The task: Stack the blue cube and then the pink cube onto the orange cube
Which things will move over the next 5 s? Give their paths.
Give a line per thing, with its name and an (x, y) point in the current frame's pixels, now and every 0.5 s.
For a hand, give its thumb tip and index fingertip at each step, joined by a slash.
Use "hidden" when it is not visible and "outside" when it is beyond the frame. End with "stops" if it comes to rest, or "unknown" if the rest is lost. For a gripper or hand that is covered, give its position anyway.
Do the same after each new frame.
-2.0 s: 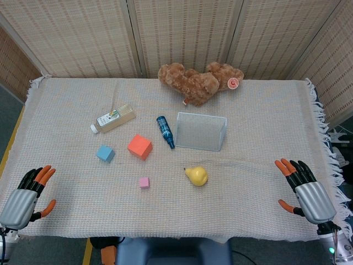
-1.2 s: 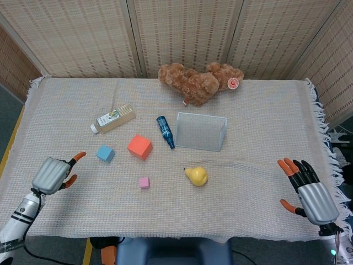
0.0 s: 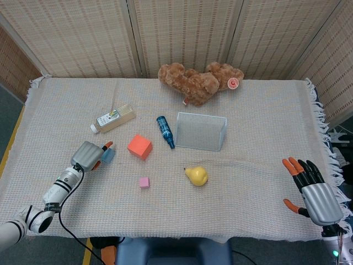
blue cube: (106, 155) (108, 155) (109, 156) (120, 149) (139, 149) (143, 146) (139, 144) stops
left robot hand: (100, 161)/(112, 142) (103, 160)/(111, 146) (103, 161)/(111, 147) (114, 154)/(123, 140) (133, 154)/(143, 140) (138, 151)/(148, 136) (134, 150)/(144, 134) (134, 150)/(144, 135) (135, 150)/(146, 134) (134, 155)/(147, 134) (125, 175)/(138, 155)

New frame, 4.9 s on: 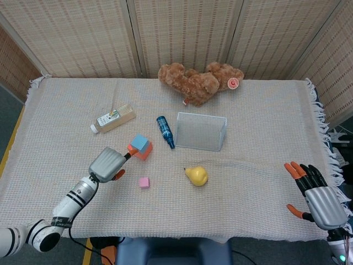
pink cube: (144, 183) (144, 183) (144, 183) (144, 183) (144, 183) (143, 183) (142, 184) (142, 183) (125, 165) (129, 144) (139, 140)
left robot hand: (124, 171)/(137, 150) (129, 193)/(143, 173) (136, 199)/(150, 180) (140, 194)/(153, 177) (144, 192)/(156, 175) (142, 189)/(150, 175) (139, 188)/(146, 176) (138, 187)/(145, 175) (121, 169)/(128, 158) (127, 150)/(134, 139) (136, 146)/(145, 135)
right robot hand: (287, 205)/(285, 164) (284, 209)/(280, 168) (283, 211)/(278, 169) (284, 211)/(279, 169) (284, 211)/(279, 169) (285, 211)/(281, 169) (286, 210)/(281, 169) (285, 211)/(280, 169) (285, 211)/(280, 170) (286, 210)/(281, 169) (287, 208)/(284, 167)

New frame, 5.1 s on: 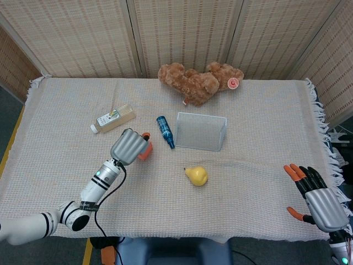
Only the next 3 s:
left robot hand: (138, 146)/(148, 135) (140, 147)/(149, 136) (139, 147)/(148, 136) (138, 146)/(147, 135) (137, 147)/(148, 134) (131, 150)/(140, 134) (97, 178)/(102, 157)

